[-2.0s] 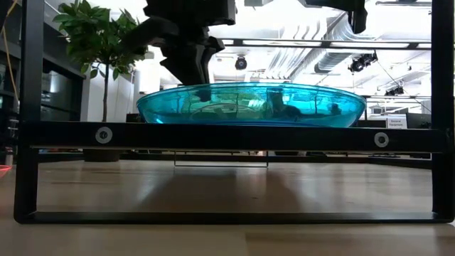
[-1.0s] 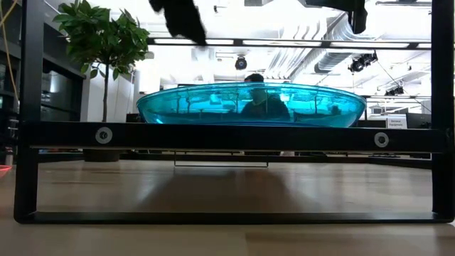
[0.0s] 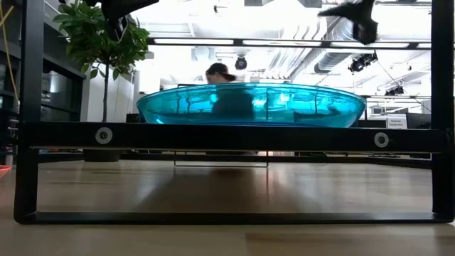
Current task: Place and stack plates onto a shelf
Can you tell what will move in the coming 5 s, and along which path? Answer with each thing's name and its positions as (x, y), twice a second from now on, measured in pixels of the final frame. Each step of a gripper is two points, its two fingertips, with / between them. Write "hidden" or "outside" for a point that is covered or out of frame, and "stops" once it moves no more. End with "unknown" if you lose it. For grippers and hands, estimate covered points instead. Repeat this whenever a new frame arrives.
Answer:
blue translucent plate: hidden hidden hidden hidden (449, 182) (411, 180) (410, 180) (406, 180) (394, 171) (378, 155) (371, 109)
robot's right gripper: outside/(315, 14) outside outside outside outside (426, 155)/(449, 159) outside outside outside (454, 162)/(454, 162) (436, 104)/(436, 104)

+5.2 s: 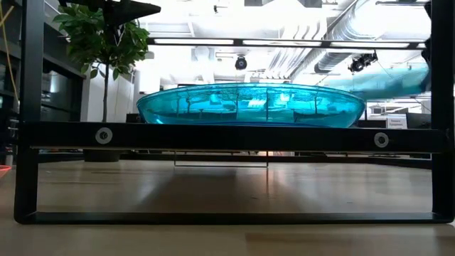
blue translucent plate: (252, 106) (252, 106) (252, 106) (252, 106) (252, 106) (252, 106) (252, 106) (252, 106) (250, 110) (249, 115) (248, 117)
blue translucent plate: (371, 82) (312, 63) (261, 62) (252, 72) (256, 89) (254, 100) (252, 102) (252, 102) (250, 106) (249, 113) (248, 114)
robot's right gripper: (422, 88)/(422, 88) (361, 64)/(361, 64) (298, 68)/(298, 68) (302, 80)/(302, 80) (302, 79)/(304, 84) (309, 65)/(319, 92) (284, 60)/(284, 63) (246, 112)/(246, 112) (252, 134)/(252, 134) (236, 123)/(236, 123) (327, 86)/(327, 86)

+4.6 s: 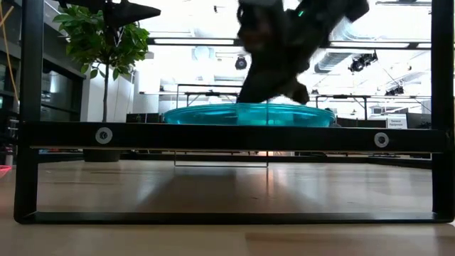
orange translucent plate: (0, 171) (0, 171) (0, 171) (0, 171) (0, 171) hidden (35, 74) (181, 45) (216, 83) (217, 101) (217, 109)
robot's left gripper: outside outside (57, 81)/(28, 63) (34, 139)/outside (19, 157)/outside outside (13, 47)/(13, 47) (157, 56)/(157, 56) (177, 89)/(177, 89) (179, 101)/(179, 101) (179, 92)/(179, 92)
robot's right gripper: (241, 109)/(241, 109) (346, 87)/(346, 87) (340, 63)/(340, 63) (339, 69)/(339, 69) (338, 71)/(338, 71) (339, 71)/(339, 71) (339, 71)/(339, 71) (339, 73)/(339, 73) (339, 74)/(339, 74) (341, 80)/(341, 80) (339, 80)/(339, 80)

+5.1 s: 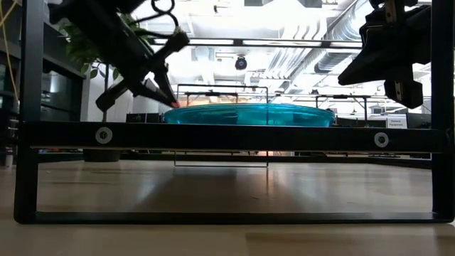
robot's left gripper: (179, 94)/(180, 94) (187, 111)/(187, 111) (185, 112)/(191, 108) (169, 110)/(183, 102) (171, 30)/(176, 22) outside outside outside outside outside (113, 9)/(113, 9)
robot's right gripper: (339, 80)/(339, 80) (339, 80)/(339, 80) (339, 80)/(339, 80) (340, 81)/(340, 81) (335, 78)/(335, 78) (320, 35)/(320, 35) (318, 23)/(318, 23) stops

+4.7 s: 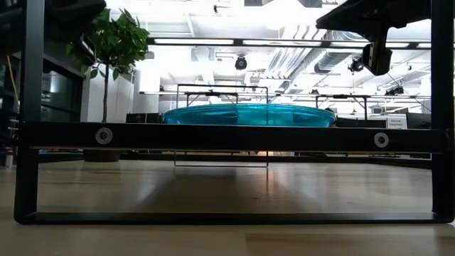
robot's left gripper: outside (115, 34)/(115, 34) (115, 43)/(115, 43) stops
robot's right gripper: (317, 24)/(317, 24) (319, 24)/(319, 24) (338, 10)/(338, 10) (369, 12)/(369, 12) (373, 25)/(373, 25) (369, 51)/(369, 51) (370, 56)/(370, 56) stops

